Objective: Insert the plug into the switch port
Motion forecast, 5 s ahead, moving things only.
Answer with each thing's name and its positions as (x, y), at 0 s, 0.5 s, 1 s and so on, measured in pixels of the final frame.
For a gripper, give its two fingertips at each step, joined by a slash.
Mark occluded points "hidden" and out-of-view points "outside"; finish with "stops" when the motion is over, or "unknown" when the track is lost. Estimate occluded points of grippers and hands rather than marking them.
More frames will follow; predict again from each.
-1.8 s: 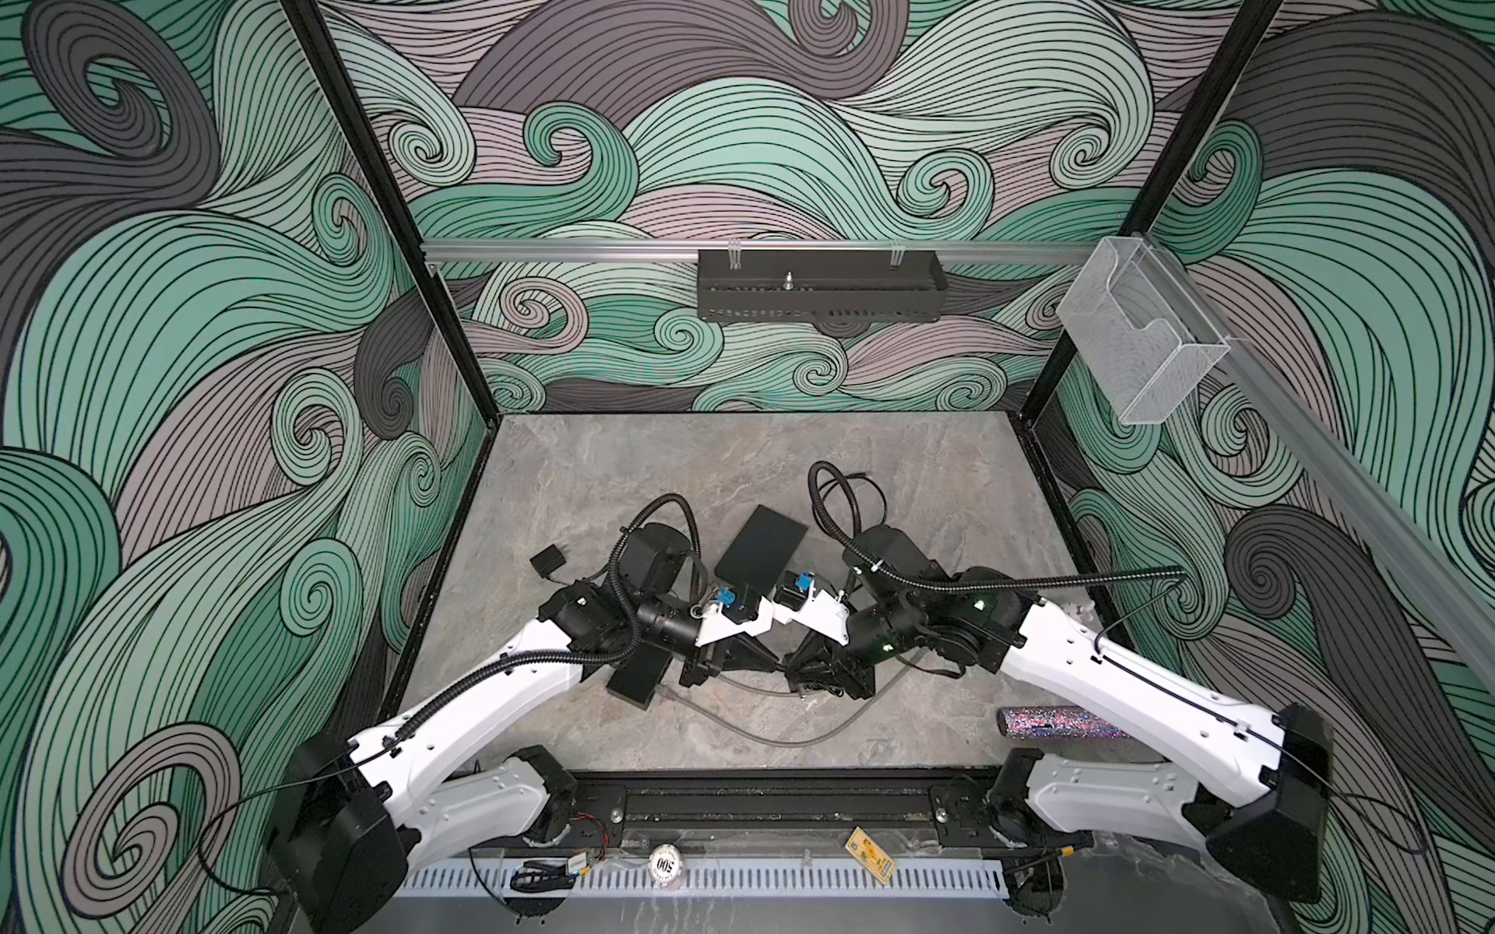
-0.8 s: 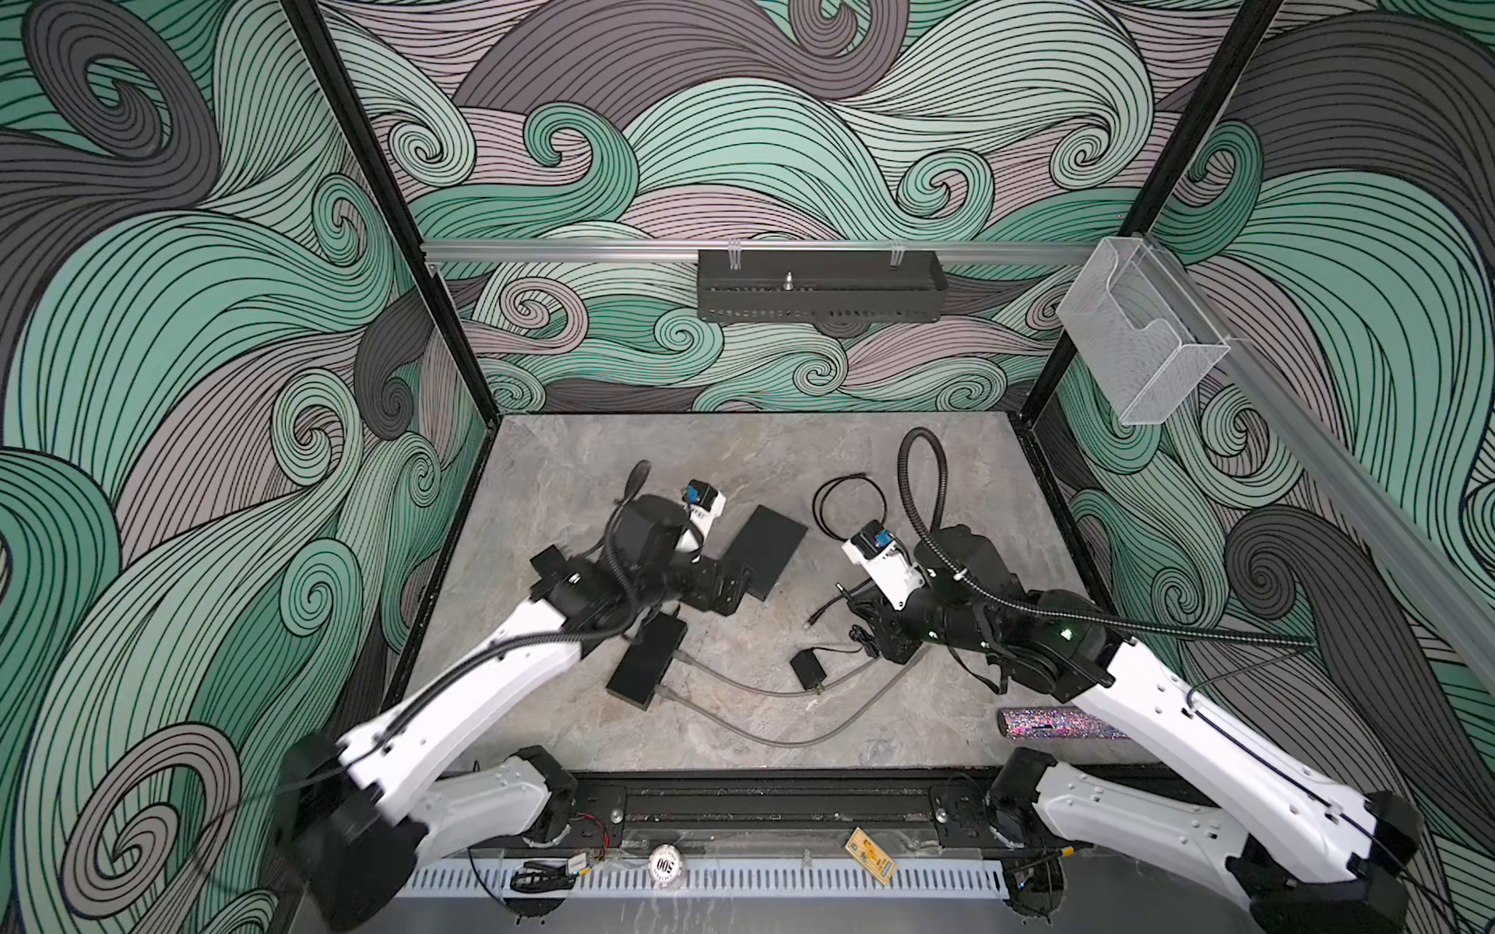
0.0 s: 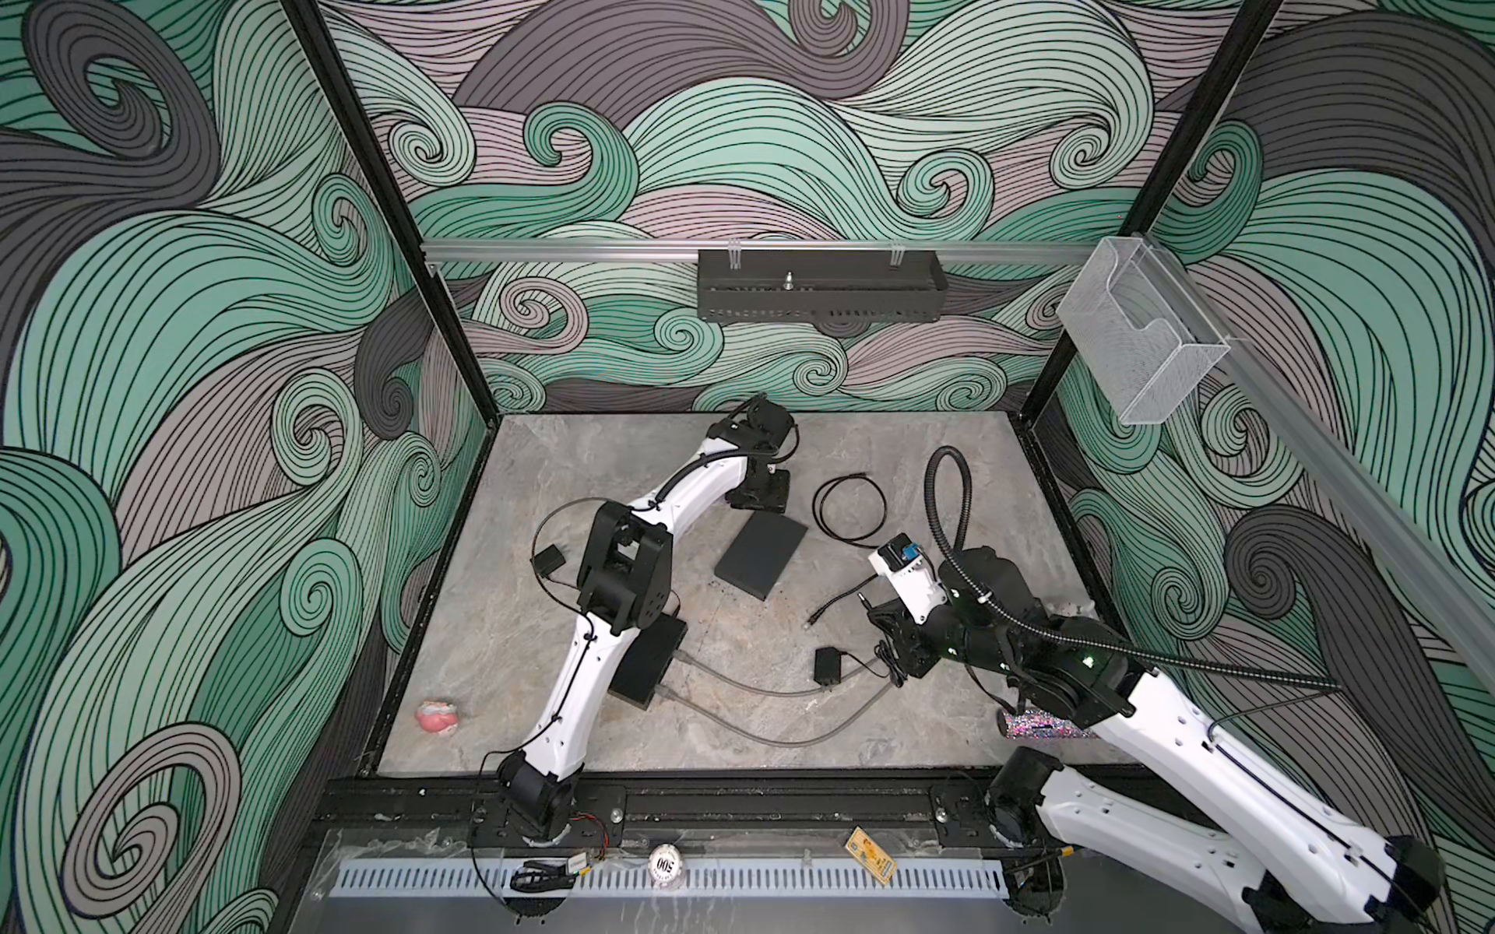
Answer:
flat dark gray network switch: (759, 551) (759, 551) (739, 579) (726, 598) (725, 601) (726, 600) (732, 579) (744, 557) (751, 552) (749, 559) (740, 570)
small black power adapter with cord: (829, 665) (829, 665) (829, 665) (829, 665) (829, 665) (829, 665) (829, 665) (822, 648) (813, 626) stops
robot's left gripper: (753, 503)/(780, 506) (810, 502)/(816, 502) (804, 527)/(805, 527) (787, 577)/(799, 577) (735, 644)/(736, 644) (722, 640)/(723, 640) (697, 625)/(698, 626) (695, 536)/(696, 536) stops
robot's right gripper: (871, 616)/(872, 614) (860, 611)/(861, 610) (863, 609)/(864, 608) (861, 612)/(862, 612) (859, 612)/(860, 610) (860, 611)/(861, 610) (861, 612)/(862, 612) (840, 605)/(842, 604) (796, 539)/(797, 538) (796, 536)/(798, 535) (769, 602)/(770, 601)

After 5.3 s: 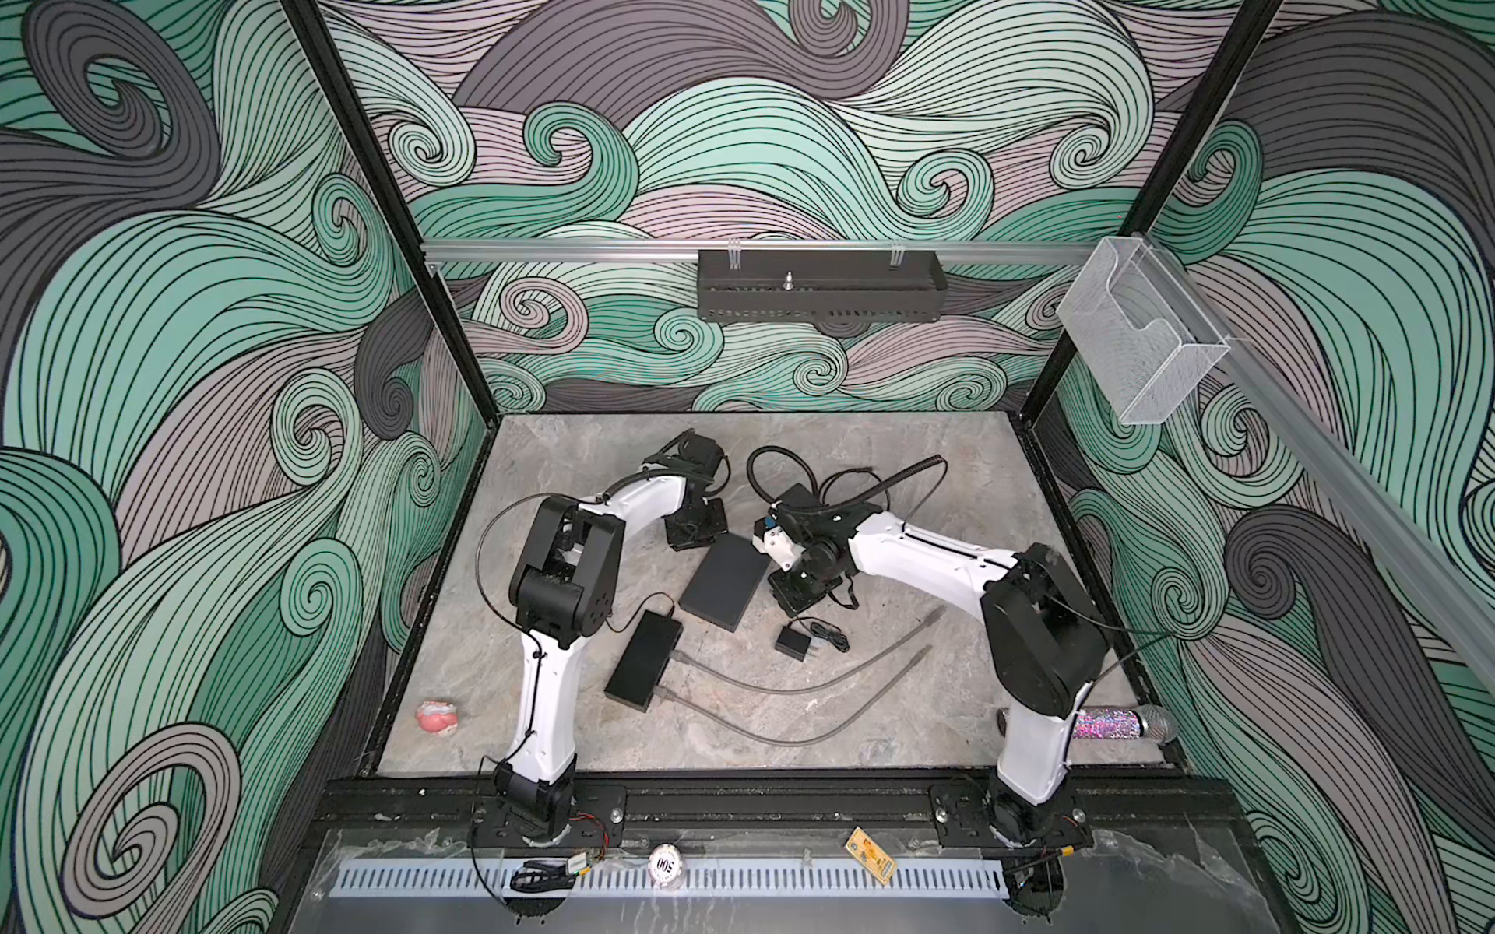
robot's right gripper: (784, 604)/(785, 603) (866, 556)/(868, 556) (804, 576)/(805, 575) (788, 587)/(789, 586) (786, 583)/(787, 582) stops

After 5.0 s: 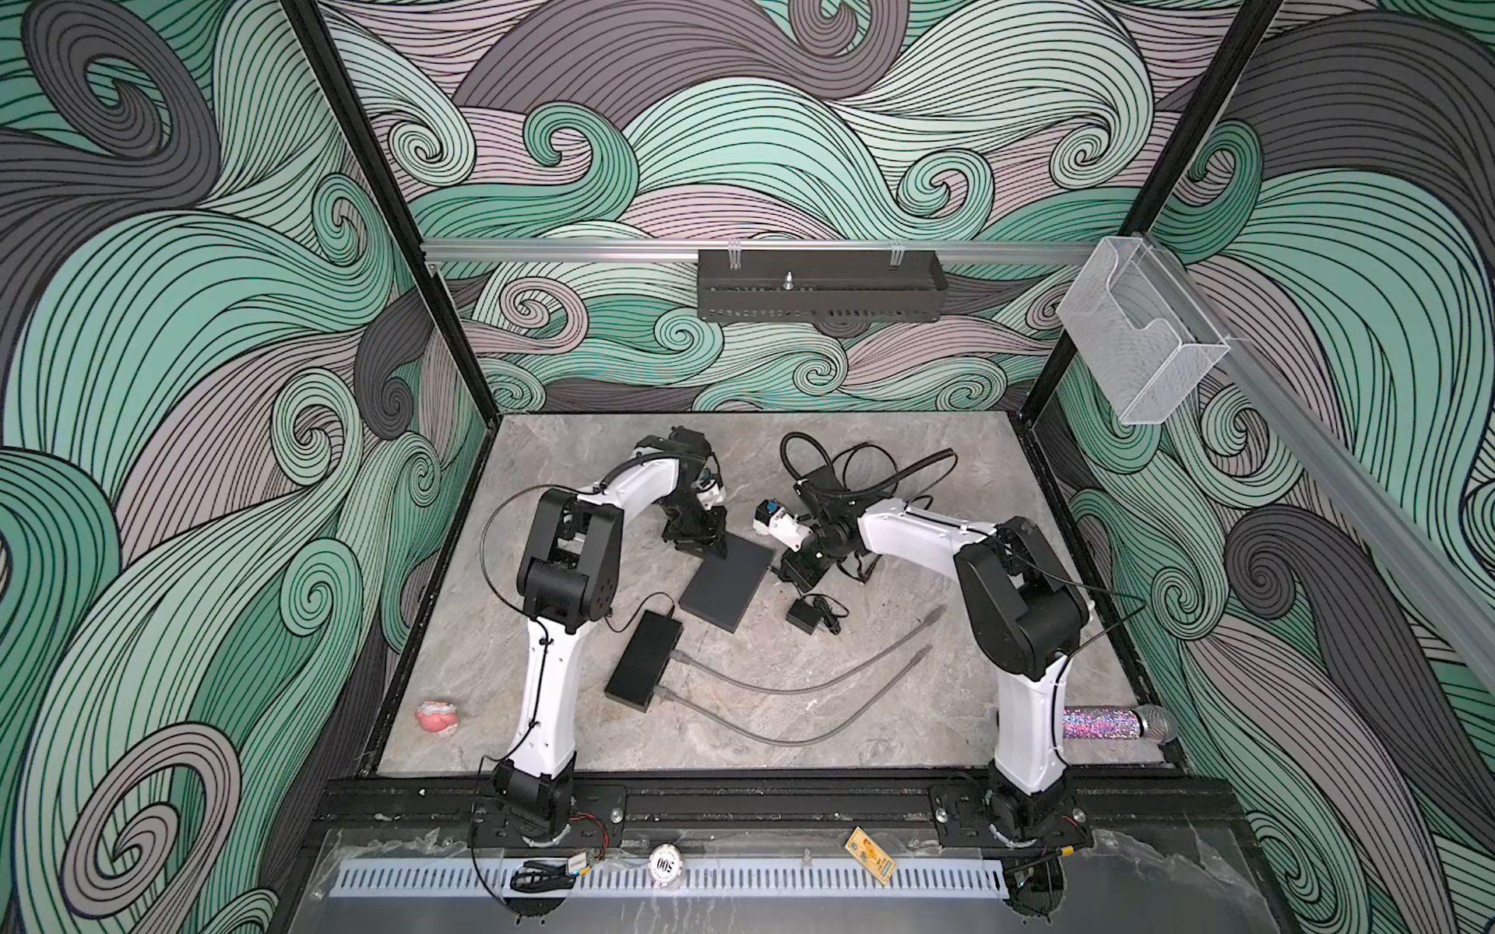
robot's left gripper: (709, 558)/(725, 557) (709, 558)/(725, 557) (709, 558)/(725, 557) (710, 557)/(725, 557) (710, 557)/(725, 558) (708, 556)/(722, 557) (707, 554)/(721, 556) (681, 520)/(705, 521) (693, 496)/(717, 495) stops
robot's right gripper: (782, 577)/(782, 576) (782, 579)/(783, 579) (781, 577)/(781, 576) (779, 574)/(780, 573) (778, 568)/(779, 568) (774, 564)/(775, 563) (768, 562)/(772, 554) (794, 541)/(820, 520) (794, 615)/(820, 592) (796, 623)/(814, 600) (791, 614)/(801, 600)

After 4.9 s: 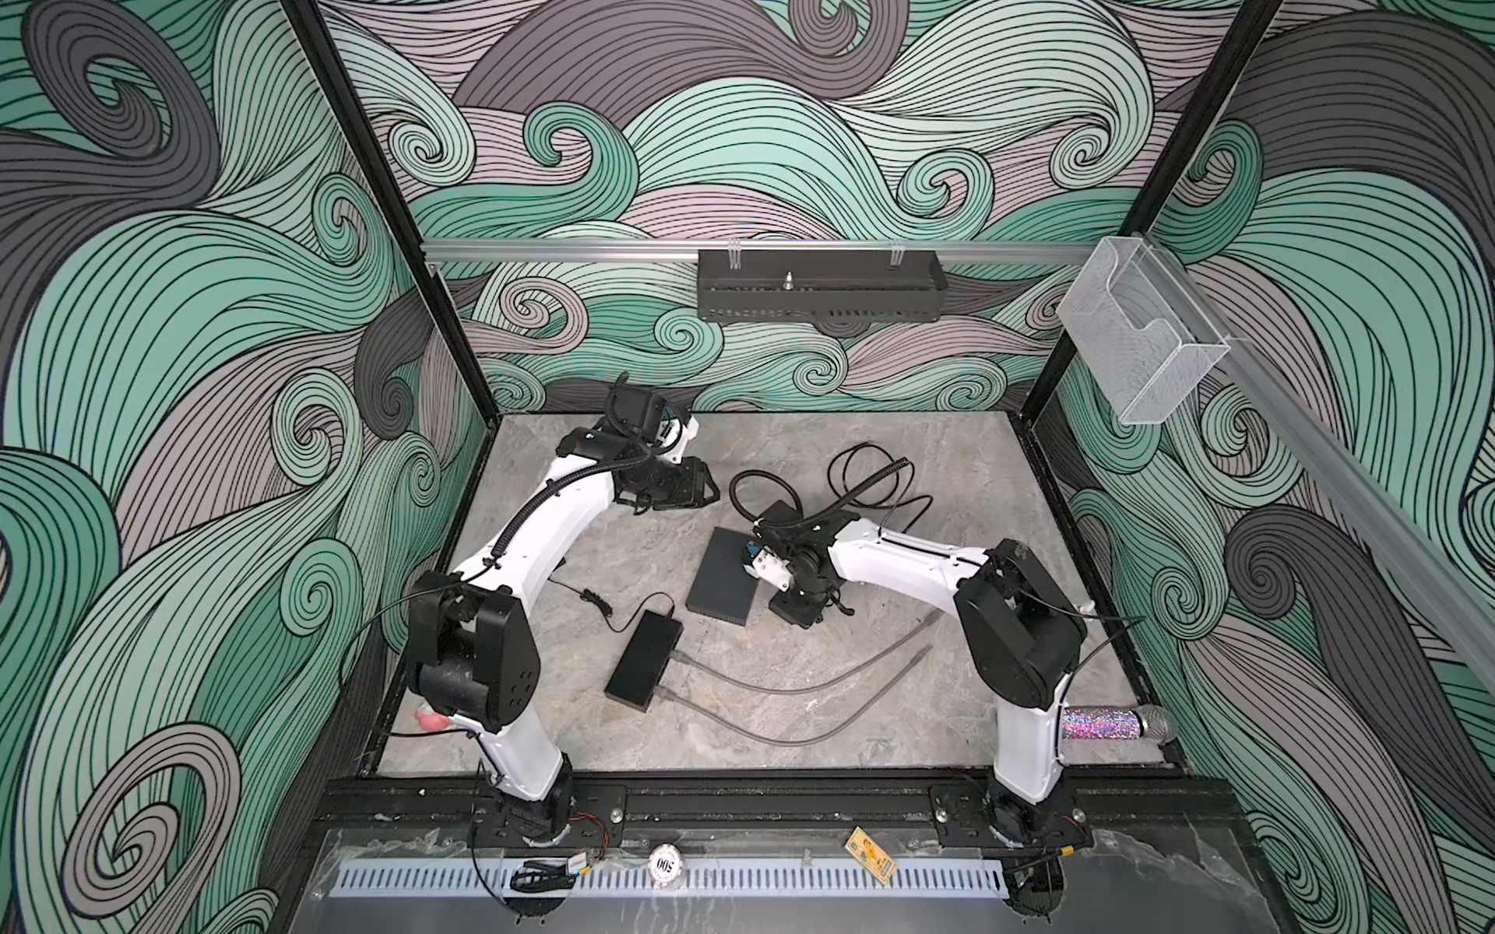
small black power adapter with cord: (804, 598) (798, 585) (795, 583) (794, 584) (794, 584) (794, 584) (796, 584) (803, 548) (798, 527) (785, 525) (776, 524)
robot's right gripper: (794, 619)/(804, 604) (789, 560)/(801, 549) (794, 573)/(814, 561) (767, 583)/(800, 569) (765, 576)/(793, 565) (767, 581)/(794, 569) (770, 585)/(791, 574) (782, 535)/(803, 525) (770, 486)/(790, 479) (735, 488)/(757, 479) (738, 483)/(770, 471)

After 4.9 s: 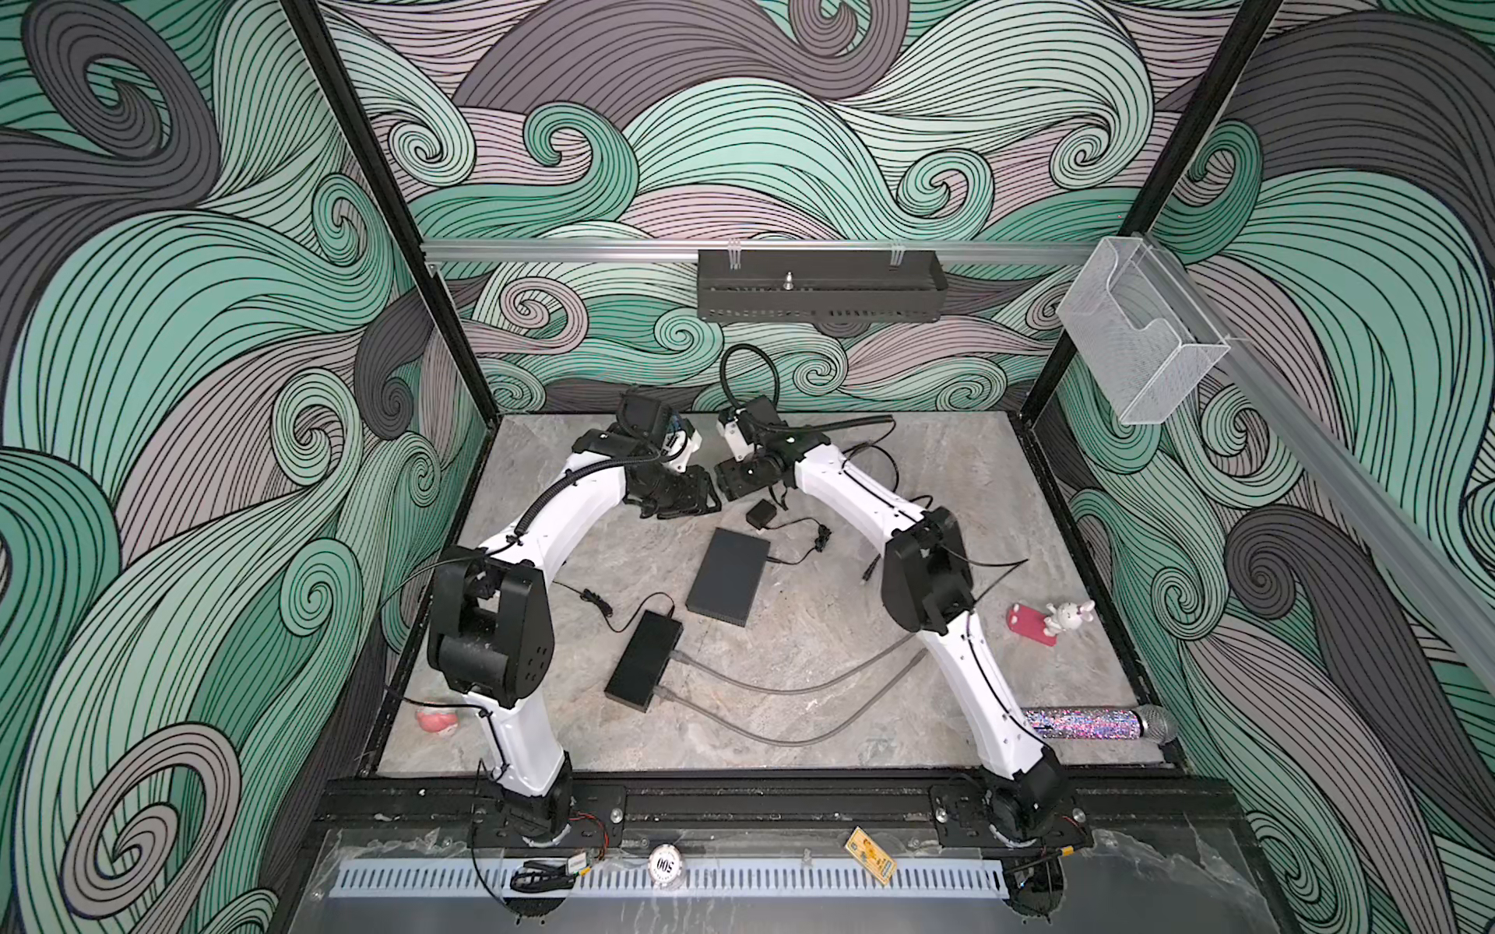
flat dark gray network switch: (726, 577) (726, 577) (726, 577) (728, 577) (731, 579) (740, 588) stops
small black power adapter with cord: (776, 523) (778, 526) (780, 528) (780, 528) (780, 528) (780, 528) (780, 528) (779, 527) (778, 525) (761, 526) (694, 528)
robot's left gripper: (697, 508)/(719, 506) (697, 548)/(712, 544) (687, 599)/(704, 593) (692, 599)/(708, 593) (700, 605)/(716, 600) (720, 619)/(738, 615) (743, 630)/(761, 627) (710, 534)/(729, 529) (705, 551)/(725, 546) (709, 585)/(727, 579) (716, 633)/(735, 626)
robot's right gripper: (720, 482)/(751, 469) (767, 537)/(793, 536) (747, 553)/(771, 553) (739, 542)/(763, 542) (744, 544)/(768, 543) (732, 547)/(754, 545) (727, 546)/(745, 545) (787, 543)/(809, 548) (798, 604)/(820, 620) (778, 608)/(796, 623) (766, 560)/(786, 572)

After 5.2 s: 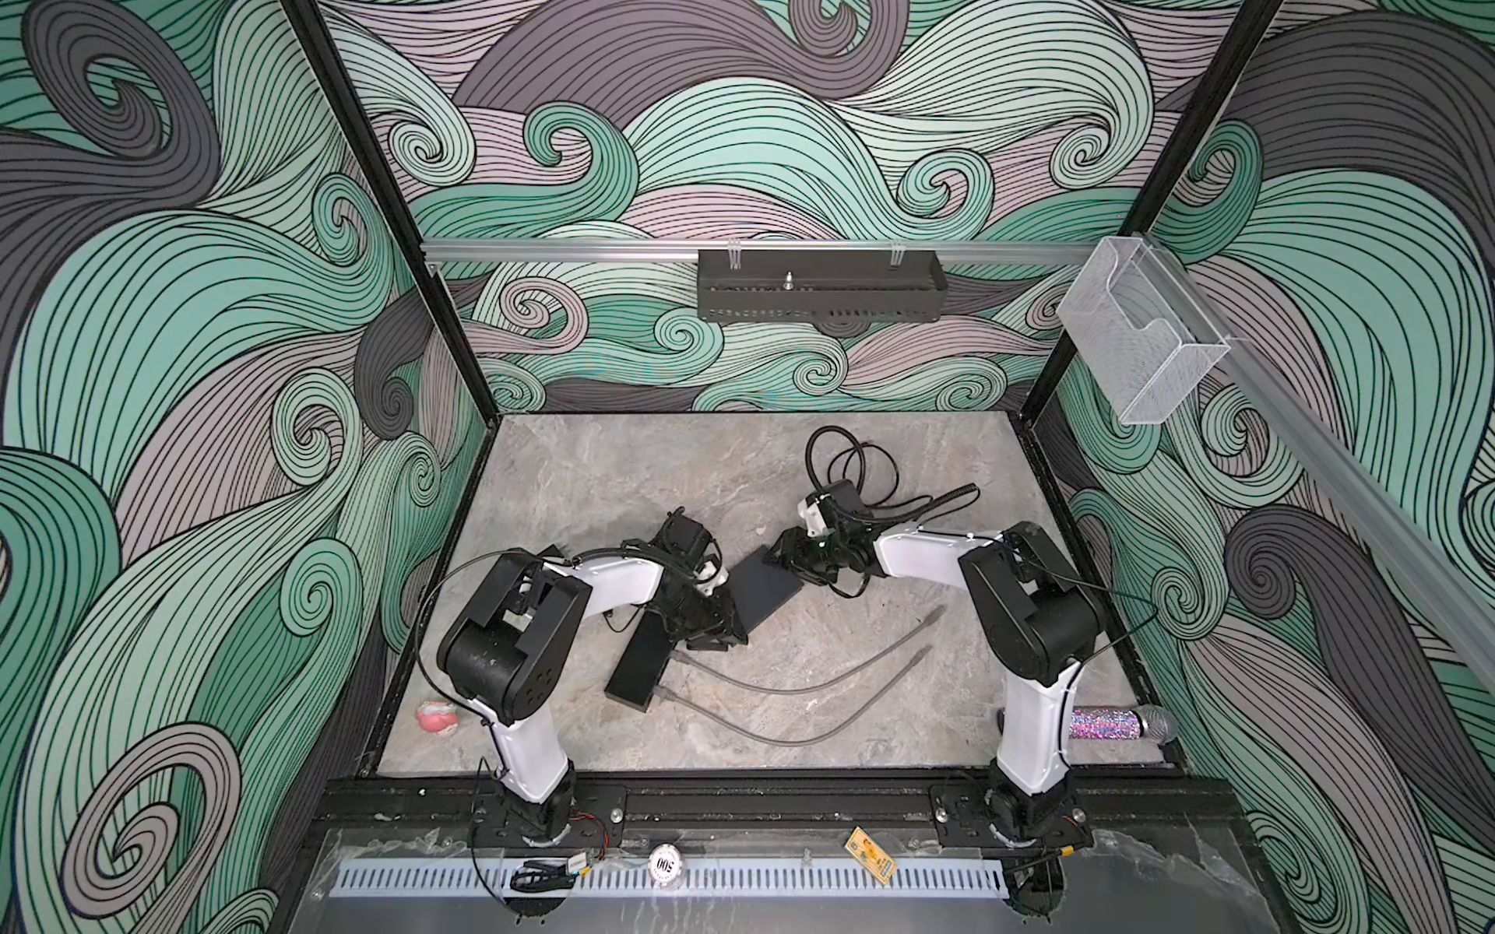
coiled black network cable: (867, 493) (867, 493) (867, 493) (867, 493) (867, 494) (869, 503) (871, 512) (839, 551) (829, 553) stops
robot's left gripper: (726, 646)/(745, 640) (743, 606)/(761, 600) (754, 549)/(774, 546) (729, 542)/(760, 548) (734, 540)/(760, 565) (736, 539)/(760, 573) (746, 549)/(767, 588) (772, 596)/(781, 645) (777, 609)/(780, 657) stops
robot's right gripper: (764, 560)/(786, 571) (826, 533)/(854, 543) (865, 563)/(894, 571) (871, 555)/(877, 558) (879, 551)/(898, 562) (875, 537)/(880, 541) (878, 542)/(879, 543) (850, 582)/(852, 584) (826, 586)/(826, 588) (819, 580)/(820, 582) (818, 567)/(819, 569)

